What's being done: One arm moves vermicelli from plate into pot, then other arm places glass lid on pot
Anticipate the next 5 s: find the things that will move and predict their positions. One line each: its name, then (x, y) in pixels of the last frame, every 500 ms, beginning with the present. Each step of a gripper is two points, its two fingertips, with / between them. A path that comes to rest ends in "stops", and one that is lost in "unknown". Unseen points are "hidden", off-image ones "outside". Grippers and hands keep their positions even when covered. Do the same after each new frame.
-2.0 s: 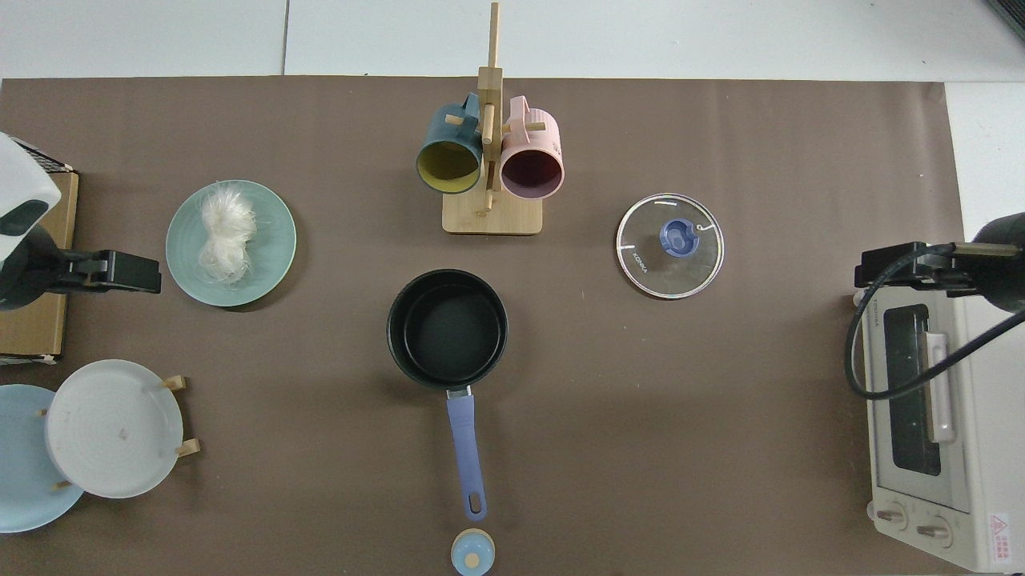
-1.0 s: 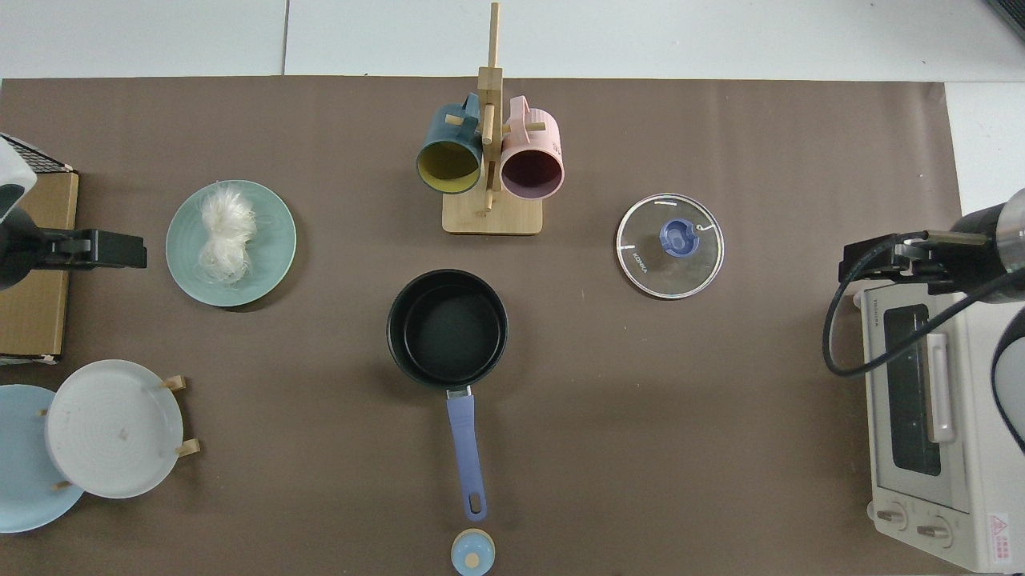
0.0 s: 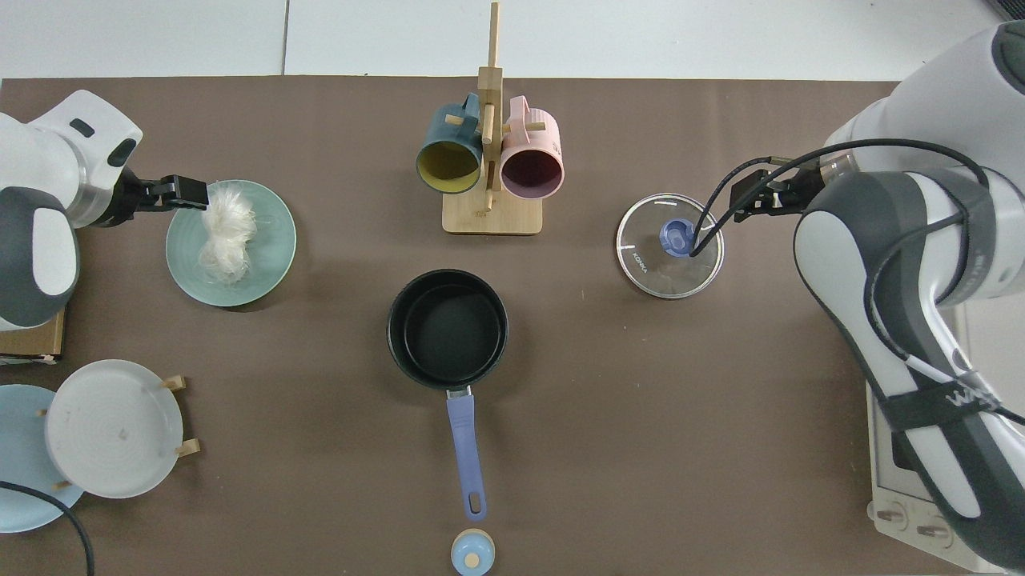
white vermicelli bundle: (227, 234) (227, 234) (227, 234) (228, 231) (201, 211) (266, 270) (398, 314) (440, 327) (452, 336) stops
glass lid with blue knob: (669, 246) (669, 246) (669, 246) (669, 246) (669, 246) (669, 246) (667, 245) (674, 240) (694, 234) (708, 268) (670, 320)
robot's left gripper: (199, 203)/(130, 211) (248, 212)/(189, 220) (259, 228)/(202, 236) (249, 223)/(219, 228) (223, 201)/(193, 203) (316, 264)/(282, 267) (431, 301)/(401, 304) (455, 310)/(427, 313) (469, 322)/(445, 325) (478, 299)/(423, 310) (371, 264)/(301, 273)
robot's right gripper: (809, 226)/(740, 213) (758, 214)/(695, 203) (730, 214)/(672, 205) (710, 209)/(654, 198) (703, 219)/(648, 210) (700, 229)/(645, 221) (693, 234)/(652, 228) (688, 228)/(663, 224) (713, 221)/(686, 217) (730, 252)/(700, 248) (688, 311)/(658, 306)

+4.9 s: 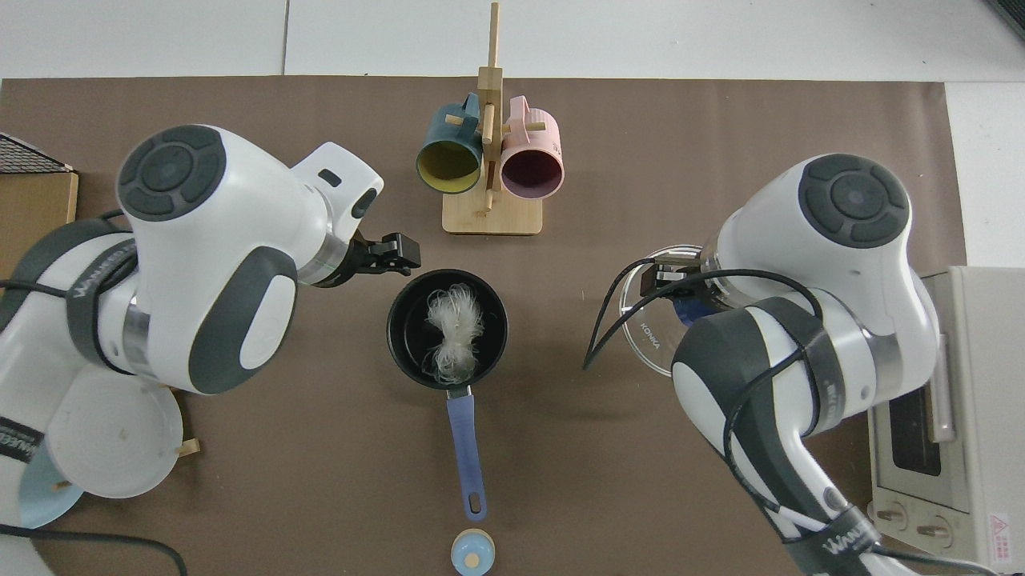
glass lid with blue knob: (687, 312) (603, 349) (532, 355) (445, 340) (429, 327) (430, 327) (438, 330) stops
robot's left gripper: (400, 267)/(333, 277) (228, 283)/(146, 283) (172, 285)/(91, 284) (167, 288)/(85, 286) (160, 306)/(77, 305) stops
robot's right gripper: (702, 300)/(672, 296) (627, 338)/(597, 329) (556, 350)/(526, 337) (471, 332)/(445, 316) (454, 318)/(430, 303) (454, 316)/(430, 301) (457, 318)/(433, 305) stops

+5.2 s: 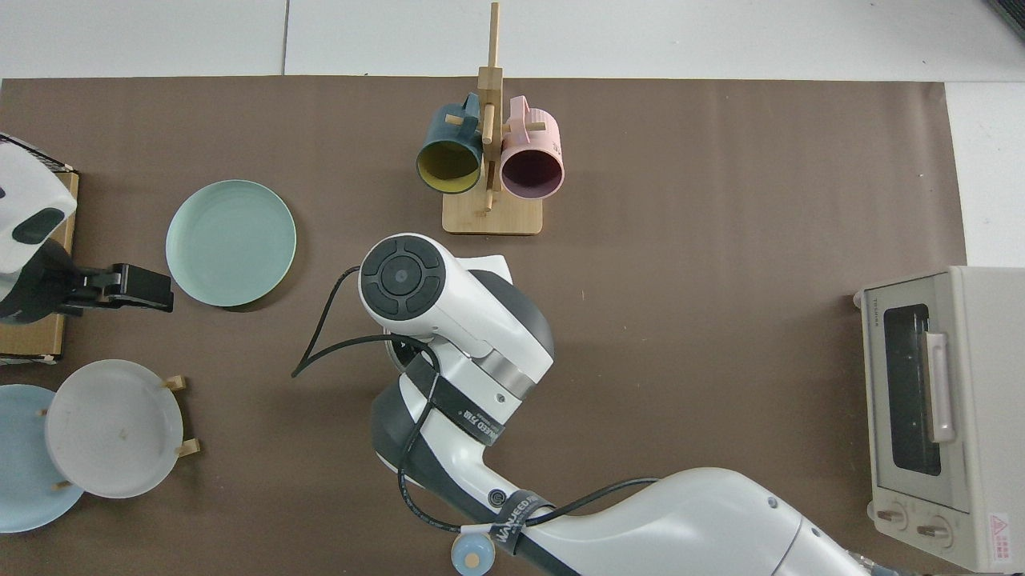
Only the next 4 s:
robot's right gripper: (463, 322)/(440, 308) (473, 324)/(440, 303) (482, 325)/(429, 290) (545, 298)/(477, 267) (717, 289)/(640, 276) (920, 277)/(840, 280) (995, 268)/(911, 271) (1013, 269)/(924, 264) (1020, 266)/(932, 268)

